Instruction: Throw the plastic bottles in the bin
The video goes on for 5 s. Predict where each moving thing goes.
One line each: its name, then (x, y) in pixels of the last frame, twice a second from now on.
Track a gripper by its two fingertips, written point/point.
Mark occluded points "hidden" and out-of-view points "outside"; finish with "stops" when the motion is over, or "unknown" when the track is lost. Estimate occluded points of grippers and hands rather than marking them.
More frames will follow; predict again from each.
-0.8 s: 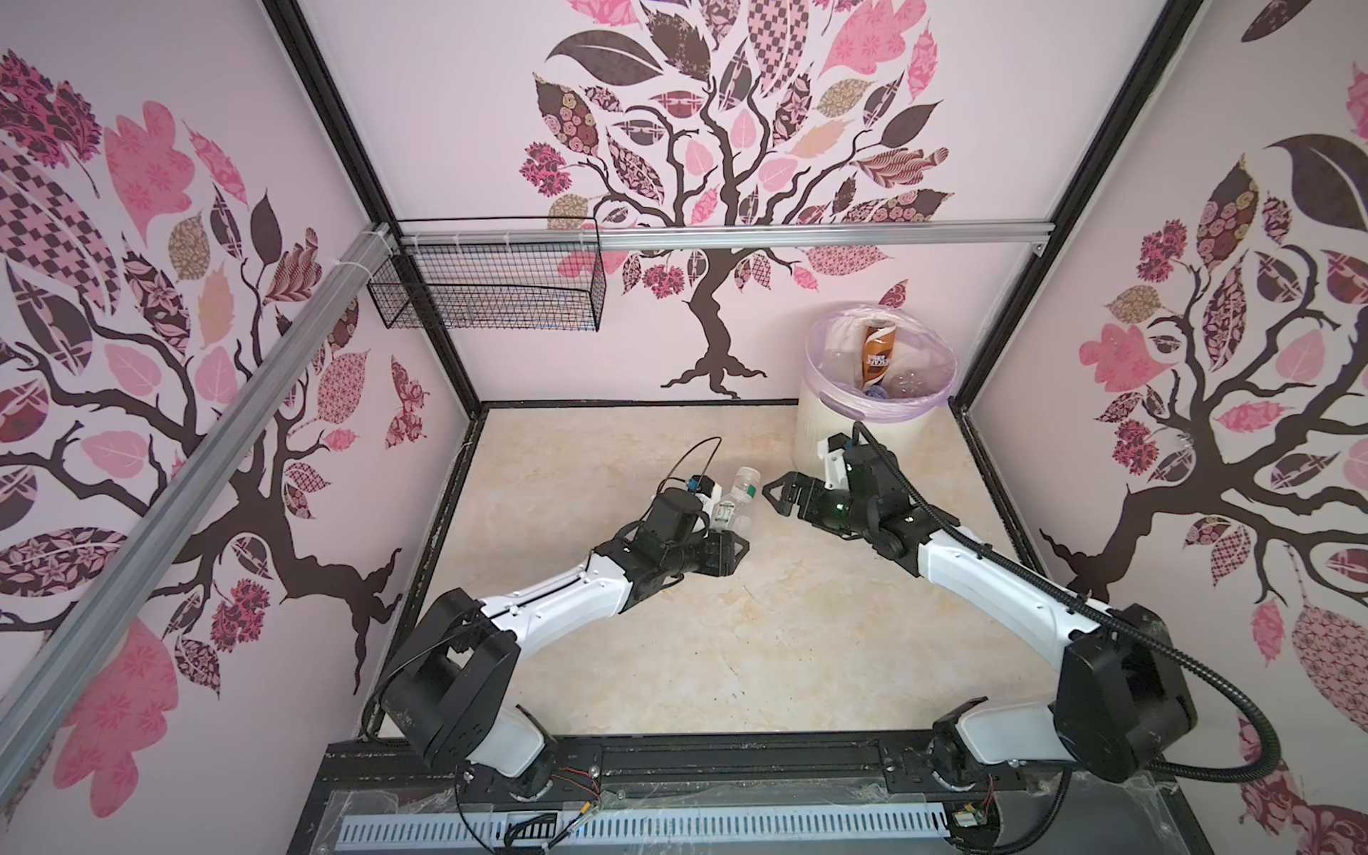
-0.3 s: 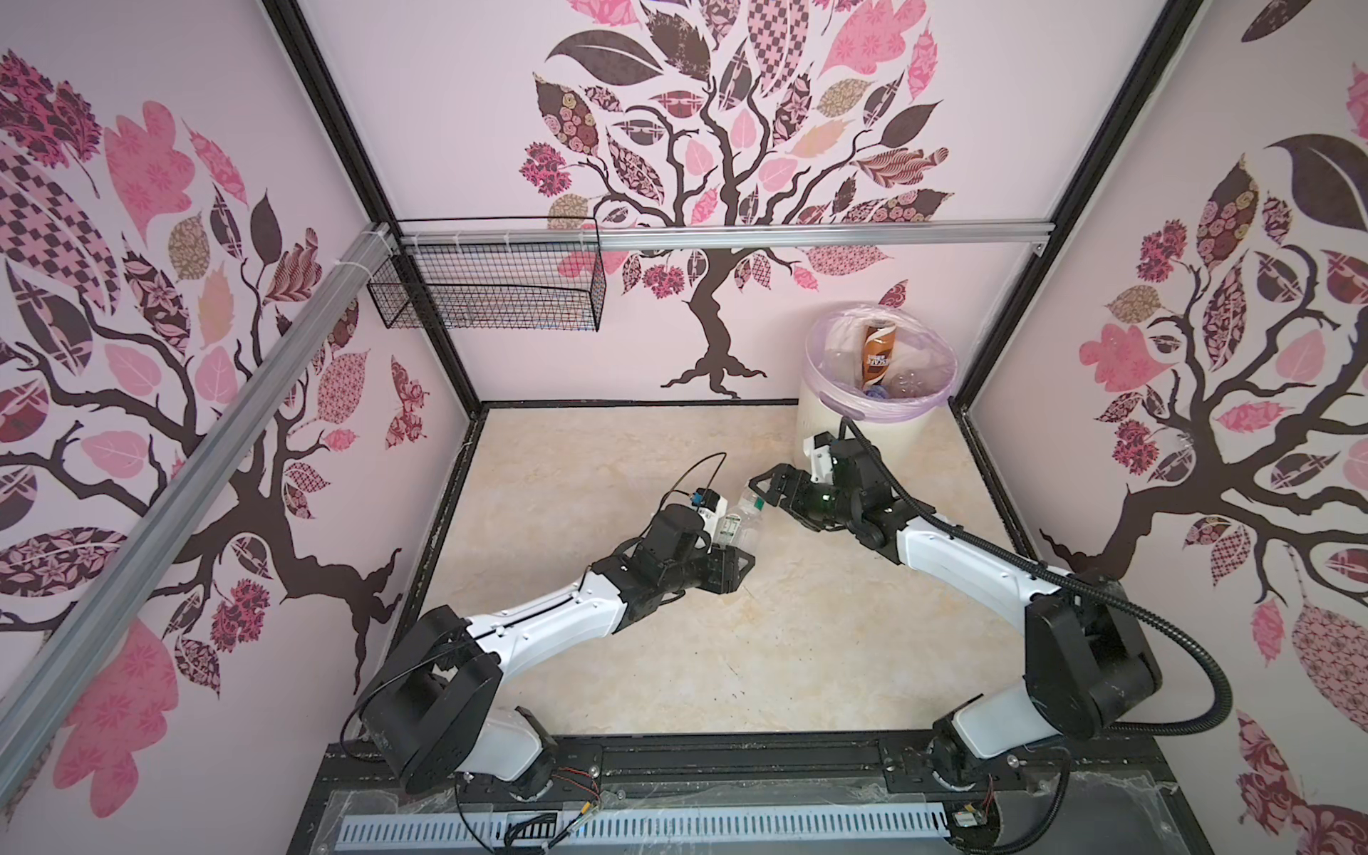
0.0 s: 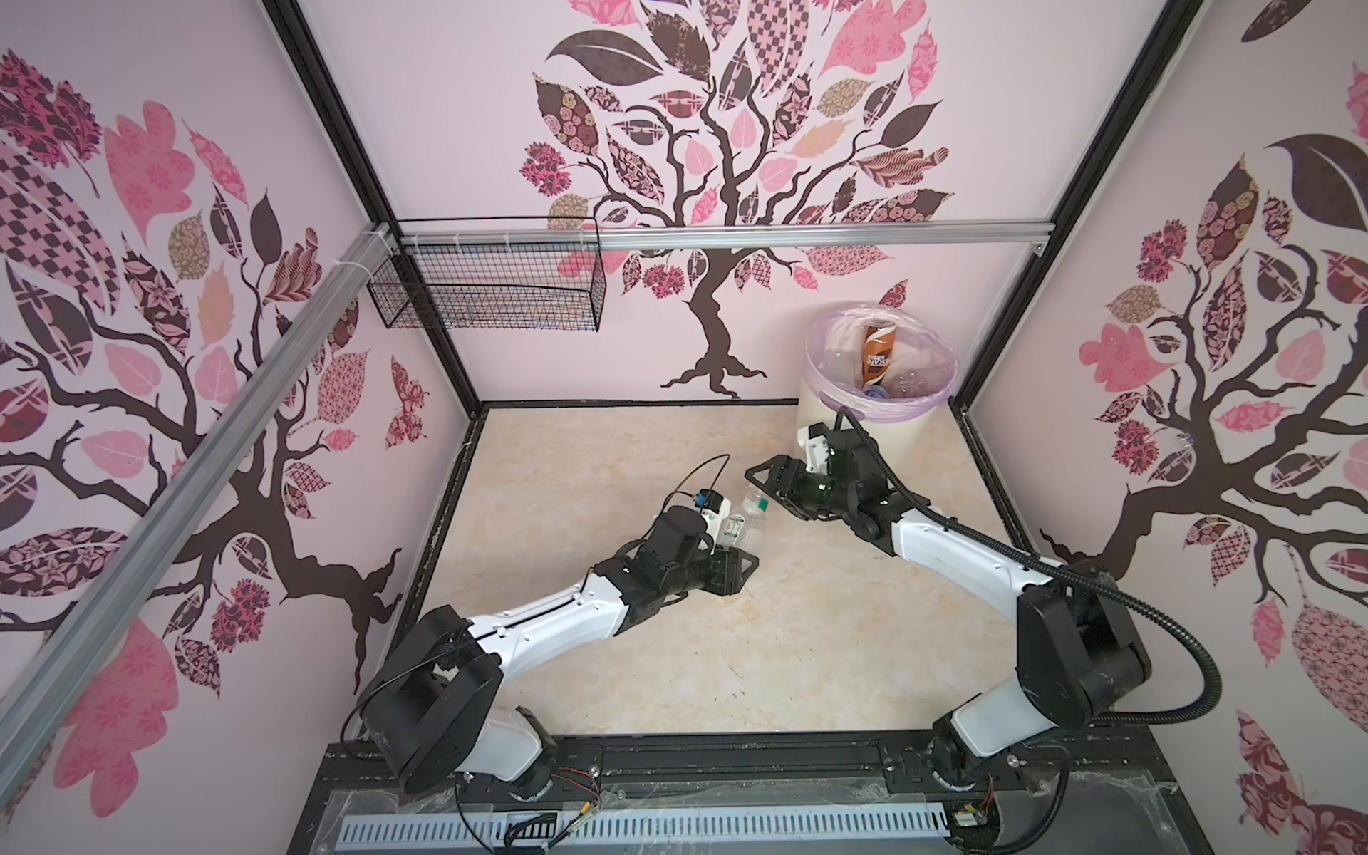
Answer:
clear plastic bottle with green-white label: (742, 519) (742, 519) (744, 519) (796, 435) (902, 309) (929, 274) (847, 345) stops
robot's left gripper: (731, 558)/(757, 565) (733, 560)/(759, 566) (730, 558)/(767, 567) (717, 531)/(764, 541) (733, 423)/(783, 433) (731, 432)/(780, 441) (730, 443)/(778, 451) (711, 439)/(762, 448) (642, 431)/(701, 438) (502, 491)/(561, 479) (509, 518)/(561, 506)
robot's right gripper: (746, 473)/(767, 490) (747, 483)/(760, 493) (747, 486)/(760, 496) (775, 431)/(792, 439) (1040, 171)/(1068, 188) (906, 241)/(945, 257) (889, 277)/(944, 299) (895, 308)/(951, 329) (822, 399)/(875, 403) (828, 511)/(880, 512) (861, 528)/(919, 531)

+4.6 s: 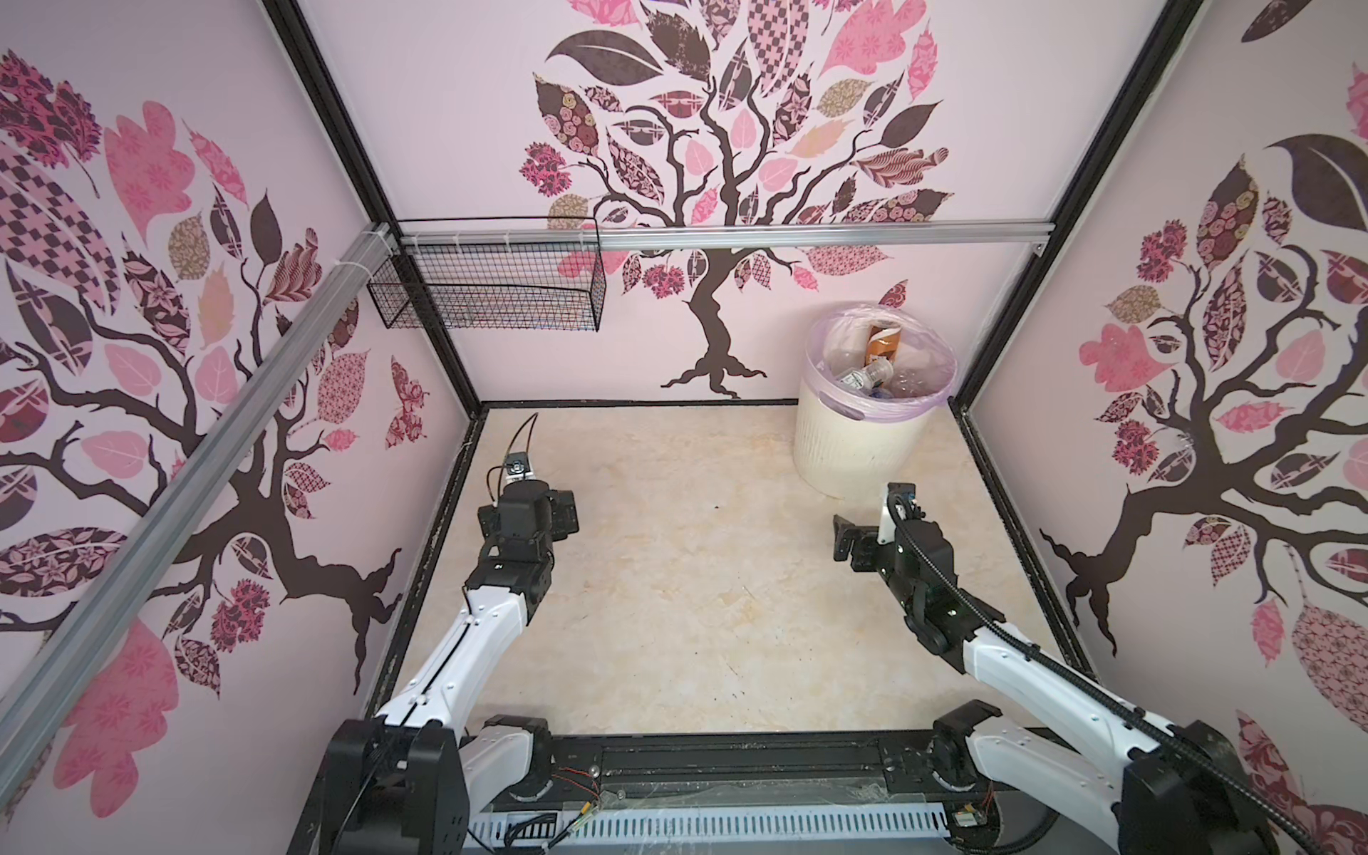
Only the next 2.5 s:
robot's right gripper: (835, 519)/(888, 518) (867, 525)/(925, 530) (885, 521)/(942, 530) (886, 522)/(943, 531) (882, 504)/(935, 512) (876, 508)/(928, 515)

